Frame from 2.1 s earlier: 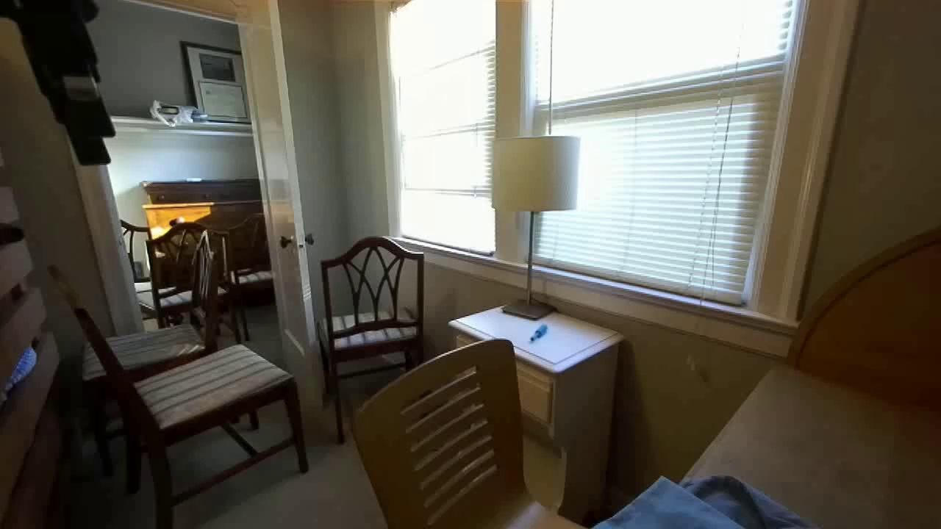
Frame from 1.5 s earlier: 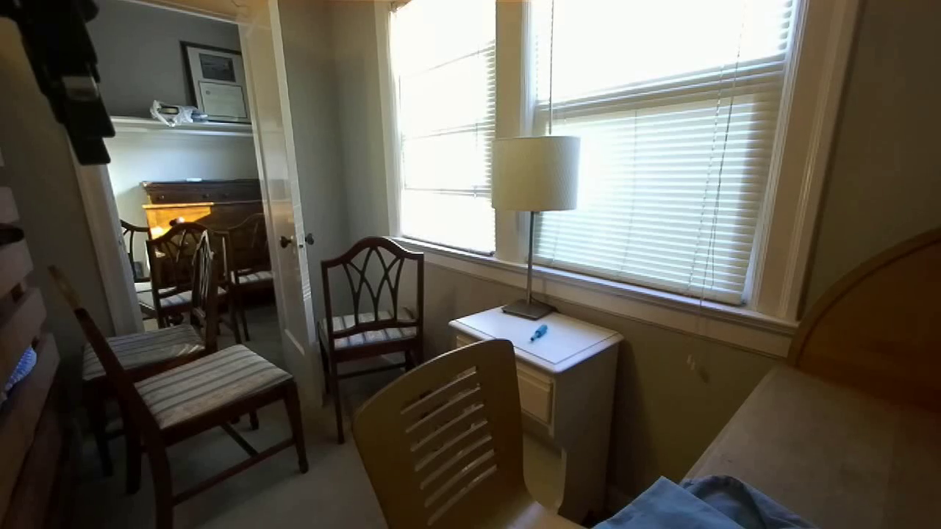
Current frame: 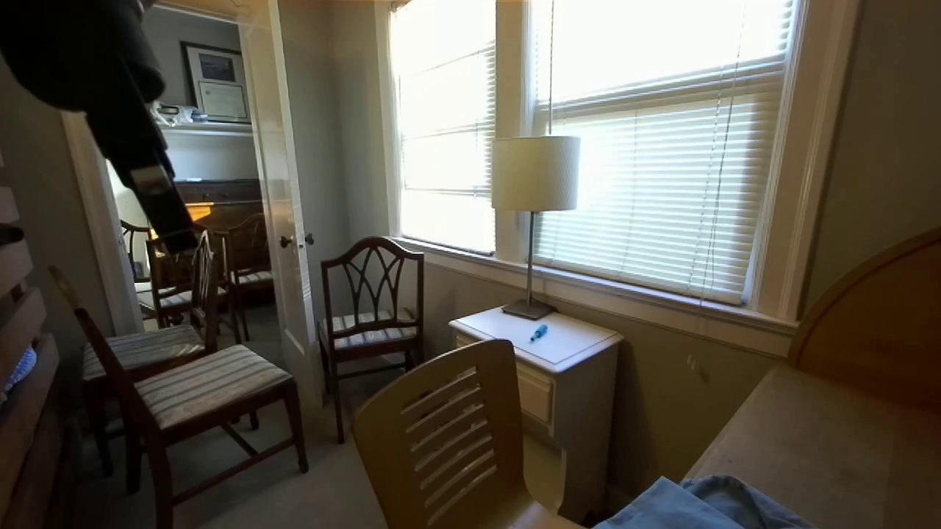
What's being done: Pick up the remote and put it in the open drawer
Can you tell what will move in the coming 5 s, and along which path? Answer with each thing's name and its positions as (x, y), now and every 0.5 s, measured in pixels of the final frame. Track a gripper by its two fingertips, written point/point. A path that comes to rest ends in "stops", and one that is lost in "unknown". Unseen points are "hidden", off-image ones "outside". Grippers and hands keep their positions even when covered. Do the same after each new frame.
gripper: (184, 232)/(191, 251) (260, 365)/(280, 355) outside/(364, 456) outside/(366, 480) outside outside outside outside outside outside outside

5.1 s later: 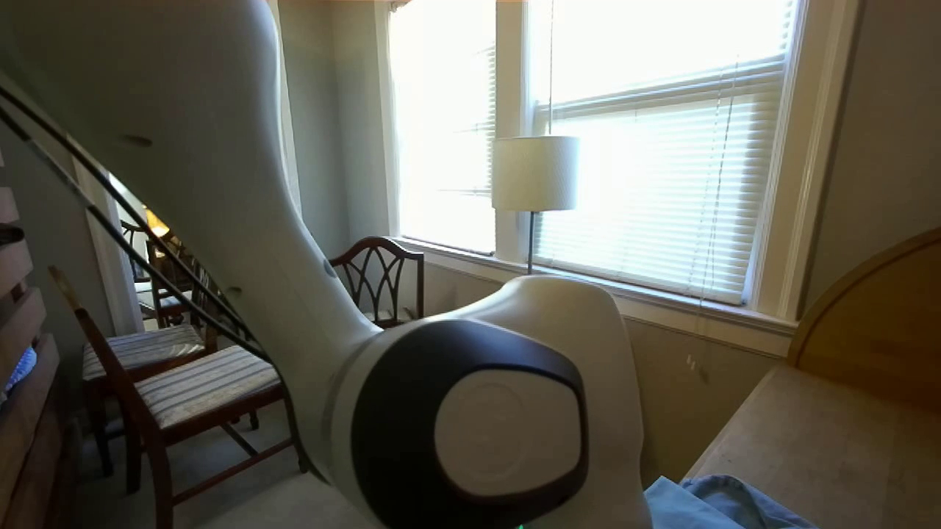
grey remote control: hidden hidden hidden hidden hidden hidden hidden (520, 520) (445, 526) hidden hidden
gripper: outside outside outside outside outside outside outside outside outside/(401, 512) outside outside

